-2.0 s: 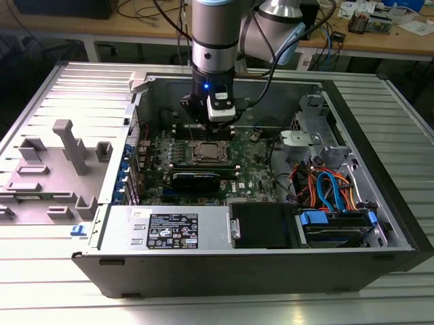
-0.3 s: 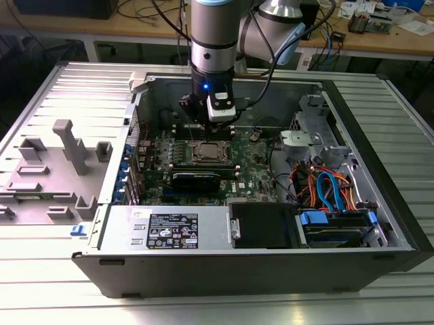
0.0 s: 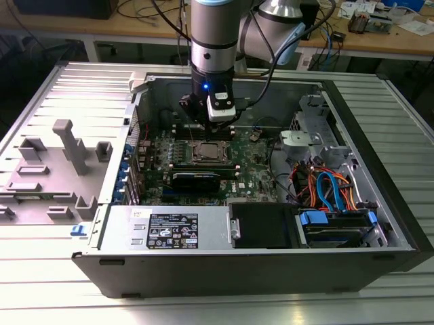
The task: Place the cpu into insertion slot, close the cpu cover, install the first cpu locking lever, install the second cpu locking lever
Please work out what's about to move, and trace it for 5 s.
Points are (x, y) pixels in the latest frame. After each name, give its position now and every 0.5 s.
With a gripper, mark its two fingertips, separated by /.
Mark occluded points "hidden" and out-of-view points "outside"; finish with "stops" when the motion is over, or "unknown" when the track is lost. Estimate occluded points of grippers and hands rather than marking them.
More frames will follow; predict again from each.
gripper: (209, 137)/(209, 137) (209, 137)/(209, 137) (209, 137)/(209, 137) (209, 137)/(209, 137) (209, 137)/(209, 137) (209, 137)/(209, 137) (209, 137)/(208, 137) (208, 137)/(208, 137) (208, 136)/(208, 136) (206, 136)/(206, 136) (200, 136)/(200, 136)

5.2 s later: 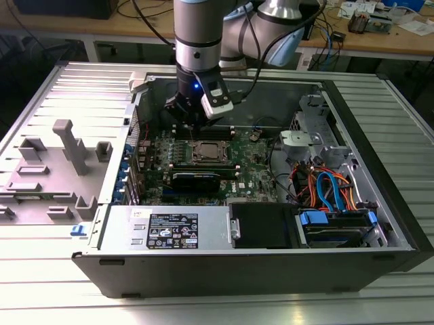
gripper: (197, 136)/(197, 136) (193, 136)/(192, 136) (191, 136)/(191, 136) stops

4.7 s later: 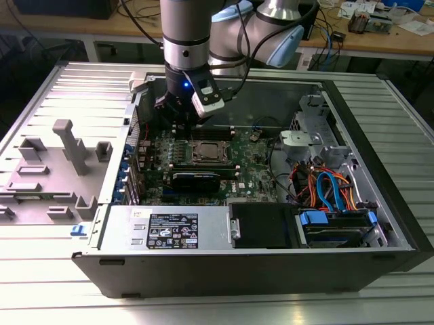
gripper: (188, 135)/(188, 135) (188, 135)/(188, 135) (187, 135)/(187, 135) (187, 135)/(187, 135) (187, 135)/(187, 135) (187, 135)/(187, 135) (187, 135)/(186, 135) (187, 133)/(186, 133) (186, 132)/(186, 132) (184, 130)/(184, 130) (183, 128)/(183, 128)

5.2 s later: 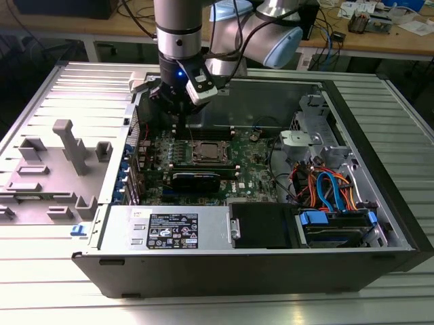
metal cpu locking lever: (191, 133) (191, 133) (191, 133) (191, 133) (196, 133) (203, 133) stops
gripper: (183, 127)/(182, 127) (183, 123)/(182, 123) (183, 122)/(182, 122) (185, 121)/(185, 121) (189, 121)/(189, 121) (194, 121)/(193, 121) (195, 122)/(195, 122) (196, 124)/(196, 124) (199, 126)/(199, 126) (202, 128)/(202, 128) (203, 128)/(203, 128)

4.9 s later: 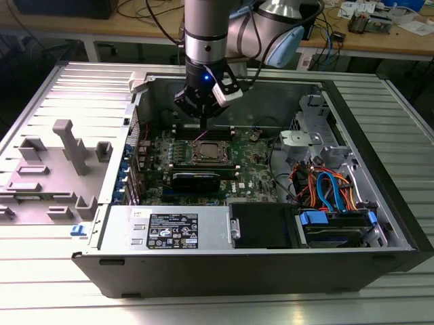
metal cpu locking lever: (226, 152) (226, 152) (223, 153) (217, 155) (210, 156) stops
gripper: (203, 128)/(203, 128) (205, 129)/(205, 129) (207, 130)/(207, 130) (209, 132)/(209, 132) (212, 134)/(212, 134) stops

